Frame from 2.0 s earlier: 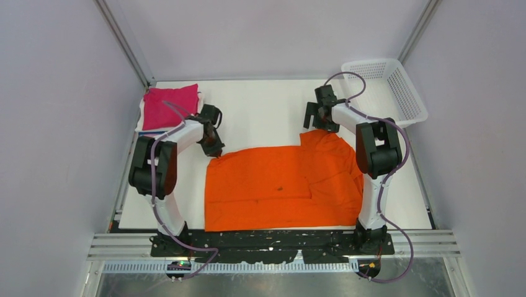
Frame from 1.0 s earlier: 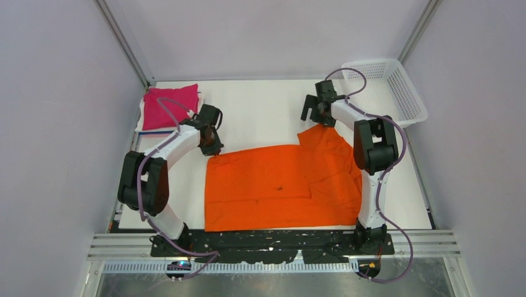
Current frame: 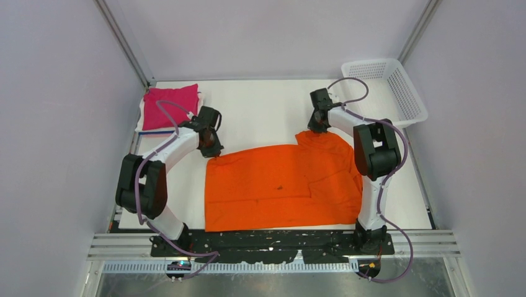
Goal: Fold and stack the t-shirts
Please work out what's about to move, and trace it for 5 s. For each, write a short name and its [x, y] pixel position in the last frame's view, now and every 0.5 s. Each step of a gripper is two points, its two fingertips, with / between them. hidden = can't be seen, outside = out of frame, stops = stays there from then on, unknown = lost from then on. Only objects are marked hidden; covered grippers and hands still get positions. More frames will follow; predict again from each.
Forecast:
orange t-shirt: [286, 184] [288, 183] [291, 191] [289, 198] [288, 200] [288, 200] [287, 196] [280, 175] [279, 160] [277, 155] [275, 149]
robot's left gripper: [217, 155]/[217, 155] [216, 157]/[217, 156] [216, 169]/[217, 169] [213, 174]/[214, 174] [208, 195]/[214, 193] [201, 187]/[224, 179] [221, 191]/[241, 184] [226, 189]/[244, 182] [241, 197]/[258, 190] [262, 207]/[280, 203] [261, 207]/[281, 207]
robot's right gripper: [313, 130]/[314, 131] [322, 125]/[323, 125] [333, 143]/[334, 143] [343, 167]/[344, 168] [334, 201]/[338, 202] [319, 192]/[343, 195] [312, 189]/[333, 198] [302, 141]/[319, 151] [285, 112]/[301, 120] [264, 102]/[281, 110] [257, 97]/[273, 104]

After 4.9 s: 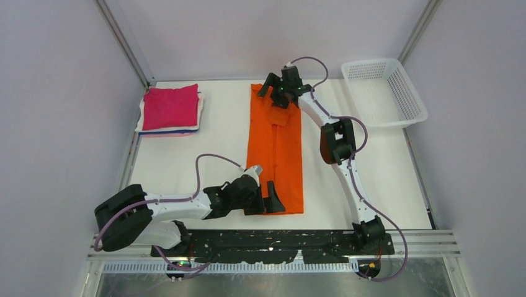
orange t-shirt: [275, 149] [275, 149] [275, 149] [275, 149] [275, 151] [273, 162] [271, 161] [271, 151] [271, 143] stops
robot's left gripper: [265, 210]/[284, 208] [238, 195]/[260, 197] [235, 208]/[250, 209] [246, 209]/[249, 209] [247, 212]/[247, 212] [247, 223]/[247, 223] [253, 222]/[253, 222] [254, 187]/[254, 187] [249, 159]/[250, 159] [250, 147]/[251, 147] [237, 145]/[256, 138]
robot's right gripper: [256, 96]/[271, 104] [275, 97]/[295, 98] [292, 190]/[313, 190] [293, 204]/[311, 205] [294, 212]/[306, 212] [297, 219]/[298, 219] [295, 220]/[296, 220] [292, 187]/[292, 187] [291, 156]/[291, 157] [291, 145]/[292, 146] [286, 132]/[302, 139]

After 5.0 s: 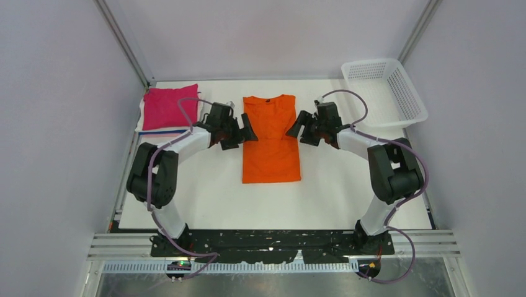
orange t-shirt: [271, 139] [271, 139] [271, 139] [271, 139] [271, 139] [272, 154] [272, 168] [271, 157] [271, 149] [270, 144] [270, 141]
robot's left gripper: [238, 145]/[257, 138] [231, 166]/[250, 159] [236, 185]/[250, 179] [245, 183]/[249, 181] [249, 180]/[249, 180] [248, 195]/[249, 195] [246, 215]/[247, 215] [246, 178]/[246, 178] [244, 143]/[245, 143] [246, 125]/[246, 125] [249, 121]/[250, 121]
robot's right gripper: [287, 134]/[300, 140] [295, 150]/[312, 156] [291, 174]/[309, 178] [291, 175]/[305, 178] [293, 178]/[297, 179] [295, 194]/[296, 194] [299, 214]/[300, 214] [297, 179]/[298, 179] [297, 144]/[298, 144] [296, 130]/[296, 131] [297, 128]/[298, 129]

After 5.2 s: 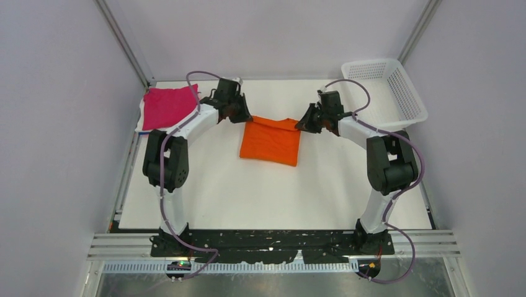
orange t-shirt: [270, 140] [270, 140] [270, 140] [269, 156] [266, 178] [267, 178] [268, 177] [260, 167] [229, 138] [206, 112] [191, 94]
robot's left gripper: [251, 119]/[251, 119] [244, 116]/[263, 110] [255, 122]/[272, 115] [247, 149]/[265, 143] [239, 162]/[259, 158] [226, 173]/[247, 168] [241, 177]/[254, 175] [247, 170]/[249, 170] [219, 125]/[220, 126] [188, 96]/[189, 96] [184, 77]/[186, 77]
robot's right gripper: [297, 127]/[298, 127] [292, 116]/[308, 123] [279, 117]/[291, 125] [275, 133]/[287, 139] [279, 152]/[294, 156] [304, 148]/[322, 150] [328, 154]/[350, 159] [329, 157]/[352, 162] [330, 158]/[353, 163] [332, 158]/[355, 164] [335, 158]/[358, 164]

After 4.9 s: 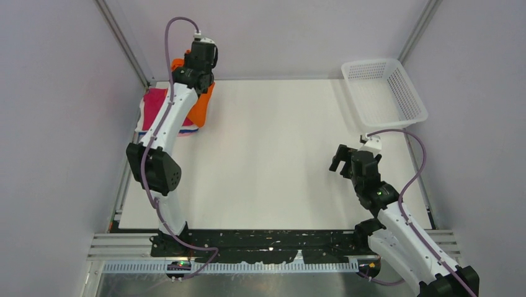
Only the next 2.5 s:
orange t-shirt: [192, 93] [185, 100] [180, 104] stops
robot's left gripper: [185, 78]/[186, 79] [172, 79]/[174, 79] [158, 92]/[159, 93] [137, 95]/[160, 97] [140, 89]/[165, 85] [185, 120]/[209, 113]

